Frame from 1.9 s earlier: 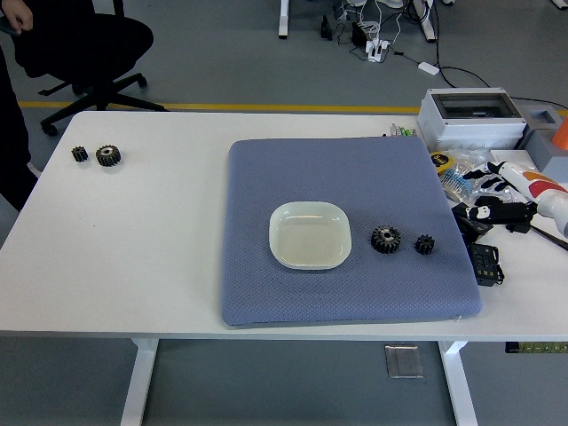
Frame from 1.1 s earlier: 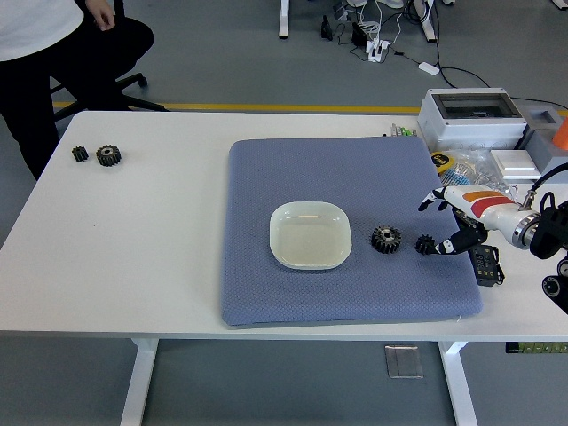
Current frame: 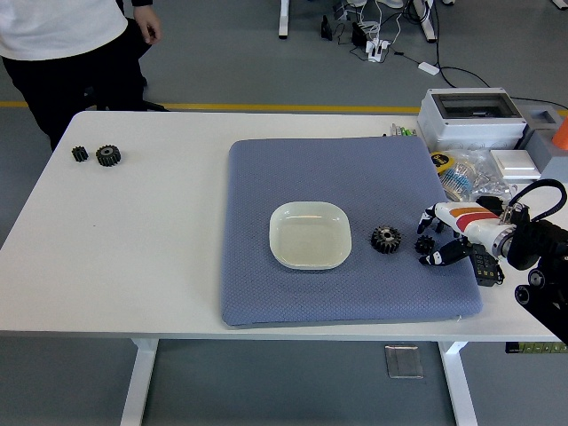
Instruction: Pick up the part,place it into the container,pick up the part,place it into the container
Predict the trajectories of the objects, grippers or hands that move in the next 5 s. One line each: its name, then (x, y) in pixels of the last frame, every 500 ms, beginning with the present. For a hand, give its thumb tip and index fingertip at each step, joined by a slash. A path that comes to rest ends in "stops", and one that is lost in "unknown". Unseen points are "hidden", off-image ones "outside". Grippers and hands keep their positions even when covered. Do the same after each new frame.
small black gear: (425, 244) (426, 242) (423, 241) (419, 234) (394, 221) (337, 217) (303, 232) stops
white and black robot hand: (420, 260)/(419, 233) (424, 253)/(424, 237) (422, 250)/(425, 234) (418, 244)/(422, 229) (392, 231)/(397, 215) (335, 227)/(339, 210) (304, 245)/(304, 217) (324, 248)/(311, 185) (383, 234)/(375, 182) (390, 255)/(382, 207) (374, 264)/(367, 218)

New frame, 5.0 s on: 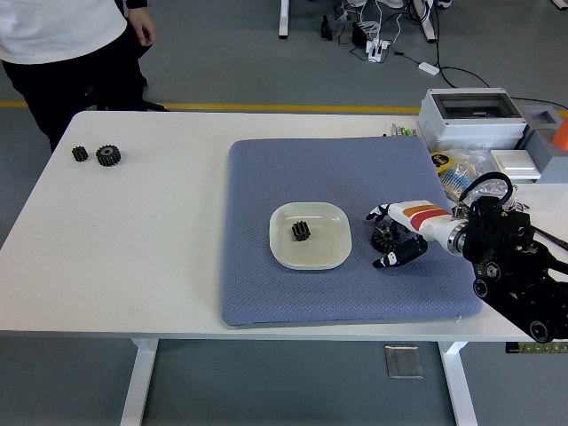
large black gear: (386, 239) (389, 243) (391, 240) (381, 235) (382, 236) (382, 237) (382, 237) (384, 237) (385, 239) (387, 231) (374, 212)
white and black robot hand: (374, 264)/(367, 218) (379, 253)/(380, 234) (381, 247)/(383, 231) (383, 238)/(386, 225) (378, 223)/(383, 210) (386, 243)/(384, 204) (383, 257)/(377, 212) (379, 259)/(376, 221) (380, 255)/(382, 227) (381, 244)/(384, 220) (367, 226)/(370, 201)
person's hand: (143, 44)/(148, 45) (144, 43)/(149, 45) (143, 43)/(148, 45) (143, 43)/(148, 45) (143, 43)/(148, 45) (142, 44)/(148, 45) (142, 44)/(147, 45) (141, 43)/(147, 44) (136, 40)/(142, 40) (134, 38)/(140, 35) (142, 37)/(148, 35)

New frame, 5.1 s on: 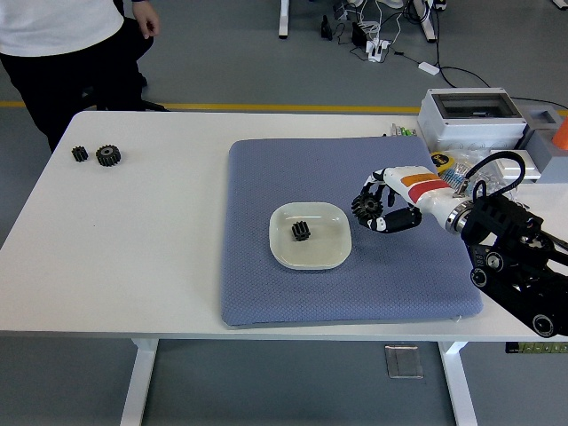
large black gear: (367, 207) (307, 233) (319, 235) (310, 247) stops
white and black robot hand: (360, 222)/(363, 195) (303, 250)/(300, 221) (315, 250)/(312, 222) (327, 239)/(318, 175) (373, 200)/(381, 149) (398, 188)/(408, 165) (421, 184)/(402, 166) (432, 194)/(409, 180) (450, 194)/(431, 181) (483, 177)/(462, 179) (505, 183)/(477, 184)
person's hand: (146, 37)/(152, 35) (146, 38)/(152, 38) (145, 40)/(150, 41) (147, 40)/(152, 41) (161, 40)/(166, 41) outside outside outside outside outside outside

